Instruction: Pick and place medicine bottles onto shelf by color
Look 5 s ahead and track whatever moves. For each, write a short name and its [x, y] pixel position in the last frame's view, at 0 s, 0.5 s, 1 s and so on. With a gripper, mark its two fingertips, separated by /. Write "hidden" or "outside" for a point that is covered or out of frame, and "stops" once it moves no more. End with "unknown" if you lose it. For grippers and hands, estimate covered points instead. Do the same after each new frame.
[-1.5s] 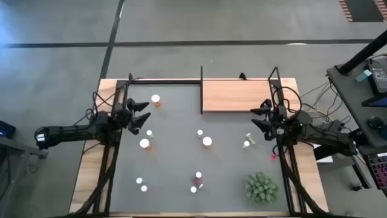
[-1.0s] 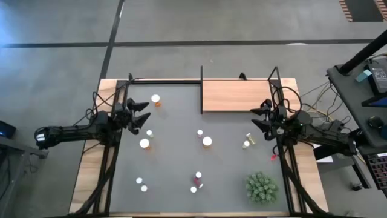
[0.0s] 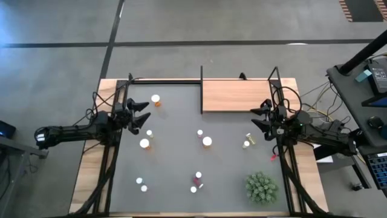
robot's right gripper: [246, 120]/[246, 112] [246, 120]/[246, 112] [248, 118]/[247, 110] [248, 115]/[244, 115] [248, 114]/[245, 114] [260, 106]/[255, 102] [251, 98]/[257, 94] [251, 108]/[259, 104] [251, 127]/[259, 123] [247, 133]/[255, 130] [247, 139]/[253, 135]

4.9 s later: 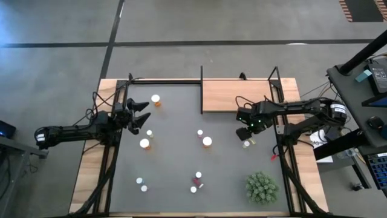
small yellow medicine bottle: [251, 139] [251, 139] [251, 139] [251, 139] hidden [231, 105] [223, 91] [227, 88] [220, 90] [216, 88] [214, 86]
robot's right gripper: [247, 138]/[254, 134] [250, 142]/[256, 138] [249, 142]/[255, 139] [250, 142]/[253, 140] [241, 136]/[244, 134] [229, 108]/[232, 106] [219, 91]/[222, 89] [224, 90]/[227, 88] [218, 92]/[221, 90] [214, 90]/[216, 89] [212, 87]/[214, 85]

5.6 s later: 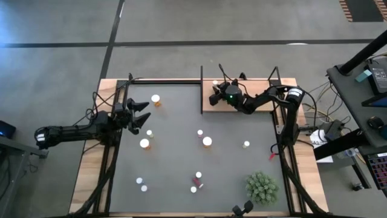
robot's right gripper: [214, 87]/[216, 85] [214, 87]/[216, 85] [213, 86]/[215, 84] [212, 87]/[215, 85] [212, 91]/[217, 87] [221, 99]/[226, 96] [221, 108]/[225, 105] [217, 119]/[222, 114] [210, 125]/[215, 120] [212, 135]/[220, 129] [209, 141]/[219, 135]

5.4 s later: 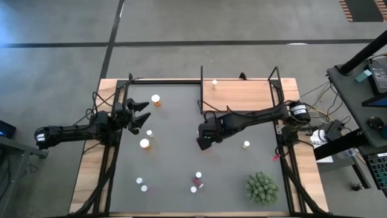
large orange medicine bottle: hidden hidden hidden hidden [207, 143] [207, 143] [207, 143] [209, 141] [216, 128] [224, 110] [226, 97]
robot's right gripper: [206, 143]/[216, 138] [204, 145]/[213, 139] [204, 146]/[212, 139] [204, 143]/[211, 138] [205, 142]/[212, 138] [204, 142]/[211, 138] [204, 142]/[211, 138] [204, 140]/[211, 136] [211, 128]/[219, 125] [221, 107]/[229, 105] [221, 96]/[229, 96]

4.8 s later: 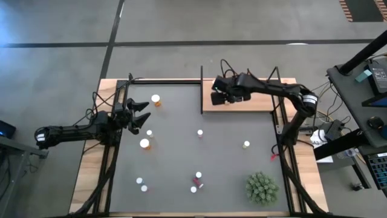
large orange medicine bottle: [227, 100] [225, 93] [225, 88] [226, 86] stops
robot's right gripper: [223, 100]/[231, 99] [221, 90]/[229, 90] [222, 84]/[229, 85] [223, 83]/[230, 84] [223, 83]/[232, 85] [222, 83]/[234, 85] [227, 87]/[241, 88] [222, 104]/[236, 102] [209, 123]/[222, 119] [197, 134]/[210, 129] [195, 135]/[207, 130]

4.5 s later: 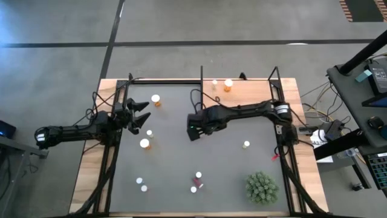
small pink medicine bottle: [200, 134] [200, 134] [200, 134] [200, 134] [207, 125] [232, 106] [240, 97] [241, 89] stops
robot's right gripper: [197, 134]/[210, 129] [195, 135]/[207, 130] [197, 133]/[204, 130] [199, 133]/[202, 131] [205, 122]/[209, 121] [230, 104]/[234, 104] [239, 97]/[243, 98] [240, 88]/[244, 89] [238, 85]/[242, 86] [240, 84]/[243, 85] [240, 85]/[245, 87]

